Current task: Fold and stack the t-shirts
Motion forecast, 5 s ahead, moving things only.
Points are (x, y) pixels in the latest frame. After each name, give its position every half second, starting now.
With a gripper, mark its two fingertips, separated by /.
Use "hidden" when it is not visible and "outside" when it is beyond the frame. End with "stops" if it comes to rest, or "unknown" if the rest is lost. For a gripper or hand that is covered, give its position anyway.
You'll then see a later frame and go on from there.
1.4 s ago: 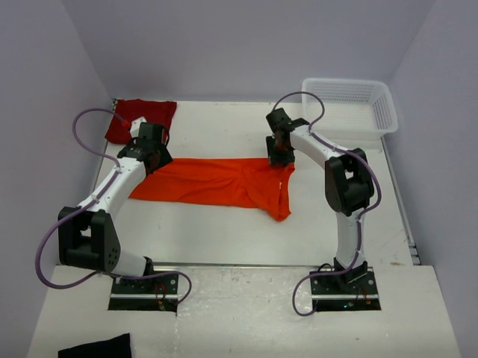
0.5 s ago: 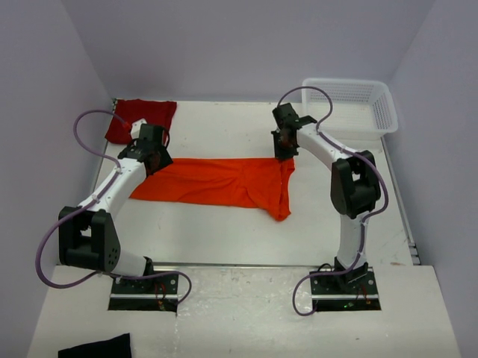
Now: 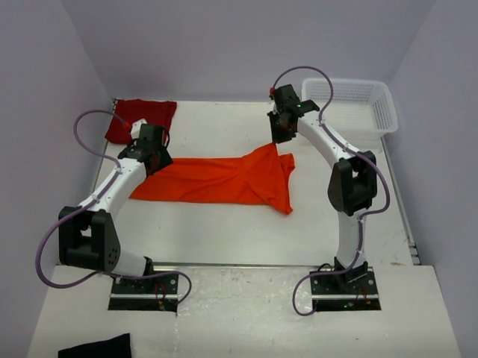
robot's left gripper: (152, 169)/(165, 162) (191, 164)/(204, 161) (232, 181)/(243, 181) (234, 181)/(244, 181) (233, 183)/(244, 183) (233, 185)/(243, 185) (234, 185)/(245, 185) (236, 173)/(248, 174) (218, 158)/(225, 158) (254, 159)/(254, 159) (270, 179)/(270, 179)
robot's right gripper: (274, 143)/(278, 142) (282, 169)/(293, 169) (281, 203)/(289, 203) (280, 207)/(286, 208) (286, 208)/(286, 208) (297, 197)/(297, 197) (298, 205)/(304, 206) (297, 190)/(308, 191) (283, 182)/(284, 182) (269, 186)/(269, 186) (279, 184)/(279, 184)

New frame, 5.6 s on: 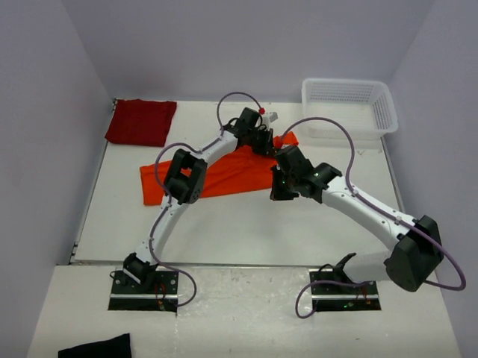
orange t-shirt: (220, 172) (210, 169) (201, 165) (195, 163) (195, 163) (199, 164) (219, 171) (237, 180) (241, 187) stops
robot's left gripper: (275, 158)/(275, 158) (233, 132)/(234, 131) (234, 100)/(235, 100) (170, 188)/(170, 188) (166, 194)/(166, 194) (170, 199)/(170, 199) (213, 204)/(213, 204) (258, 221)/(258, 221) (246, 191)/(246, 191) (235, 158)/(235, 158) (247, 156)/(247, 156)
robot's right gripper: (271, 197)/(271, 197) (257, 202)/(257, 202) (260, 210)/(260, 210) (273, 204)/(273, 204) (278, 208)/(278, 208) (280, 208)/(280, 208) (279, 207)/(279, 207) (281, 206)/(281, 206) (282, 205)/(282, 205) (263, 223)/(263, 223) (252, 232)/(252, 232)

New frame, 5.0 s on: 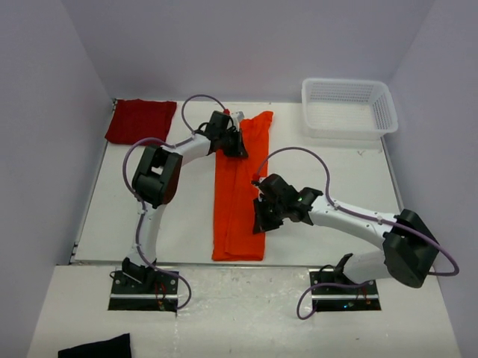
orange t-shirt: (241, 187) (240, 179) (239, 171) (239, 171) (239, 171) (239, 171) (239, 171) (239, 171) (240, 171) (243, 171) (244, 171)
robot's left gripper: (247, 156)/(247, 156) (243, 141)/(243, 141) (237, 145)/(239, 144) (224, 168)/(224, 168) (217, 190)/(217, 190) (219, 194)/(219, 194) (221, 194)/(221, 194) (222, 194)/(222, 194) stops
robot's right gripper: (253, 232)/(253, 232) (249, 233)/(257, 230) (259, 231)/(268, 228) (259, 232)/(268, 229) (256, 232)/(266, 228) (255, 233)/(264, 230) (254, 233)/(260, 231) (255, 234)/(258, 233) (257, 235)/(257, 235) (266, 234)/(266, 234) (271, 238)/(276, 238)

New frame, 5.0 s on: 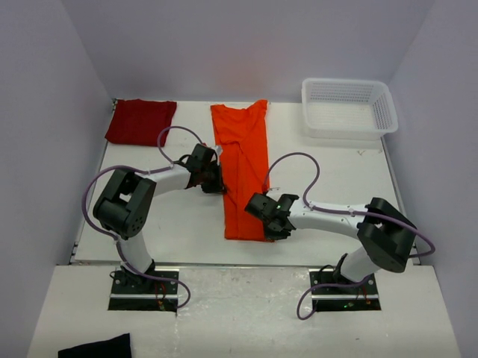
orange t-shirt: (244, 171) (240, 172) (240, 172) (240, 172) (240, 172) (240, 173) (240, 173) (240, 173) (240, 174) (239, 176) (239, 179)
robot's left gripper: (225, 192)/(225, 192) (211, 195)/(211, 195) (204, 211)/(214, 209) (205, 224)/(217, 222) (206, 225)/(218, 223) (206, 228)/(218, 225) (206, 239)/(218, 236) (215, 237)/(223, 234) (220, 240)/(223, 239) (218, 244)/(218, 244) (214, 247)/(214, 247)
robot's right gripper: (271, 238)/(276, 238) (271, 238)/(278, 237) (260, 241)/(273, 240) (264, 235)/(276, 238) (260, 235)/(267, 237) (263, 239)/(263, 239) (263, 239)/(263, 239) (264, 239)/(264, 239) (263, 239)/(263, 239) (266, 239)/(266, 239) (268, 242)/(268, 242)

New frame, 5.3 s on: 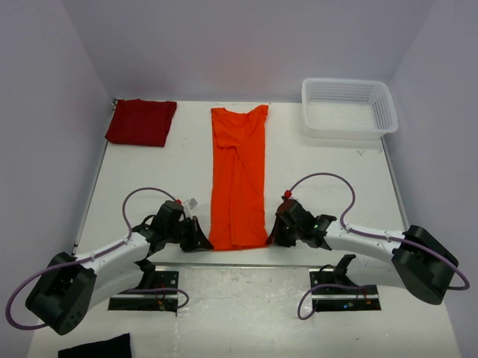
orange t-shirt: (238, 181) (238, 183) (238, 169) (239, 160) (238, 155) (238, 154) (238, 154) (238, 154) (238, 153) stops
robot's left gripper: (212, 247)/(212, 247) (209, 247)/(209, 247) (213, 218)/(213, 218) (222, 174)/(222, 174) (219, 158)/(219, 158) (217, 154)/(226, 152) (222, 138)/(225, 138) (252, 172)/(252, 172) (252, 167)/(252, 167) (246, 149)/(246, 149) (238, 132)/(238, 132)
robot's right gripper: (268, 242)/(268, 242) (264, 247)/(264, 247) (265, 218)/(265, 218) (267, 180)/(267, 180) (263, 159)/(263, 159) (258, 151)/(269, 150) (275, 142)/(277, 142) (259, 174)/(259, 174) (255, 184)/(255, 184) stops

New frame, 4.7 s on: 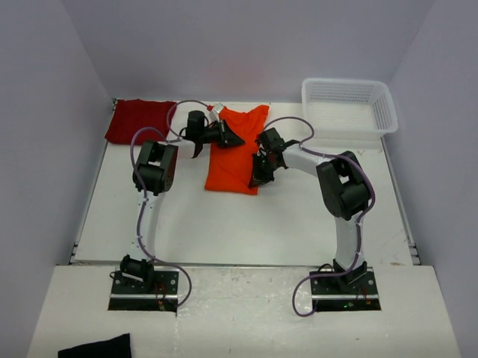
orange t-shirt: (236, 151) (236, 151) (236, 151) (236, 152) (237, 159) (239, 172) (241, 185) stops
robot's left gripper: (244, 143)/(244, 143) (232, 126)/(232, 126) (221, 166)/(221, 166) (222, 180)/(222, 180) (228, 204)/(228, 204) (214, 222)/(214, 222) (213, 223)/(213, 223) (201, 222)/(216, 220) (194, 223)/(209, 219) stops
robot's right gripper: (250, 187)/(250, 187) (254, 184)/(254, 184) (251, 168)/(251, 168) (244, 175)/(244, 175) (249, 188)/(249, 188) (248, 209)/(248, 209) (254, 213)/(259, 212) (266, 224)/(279, 223) (264, 233)/(275, 235) (256, 228)/(265, 230) (262, 230)/(263, 231)

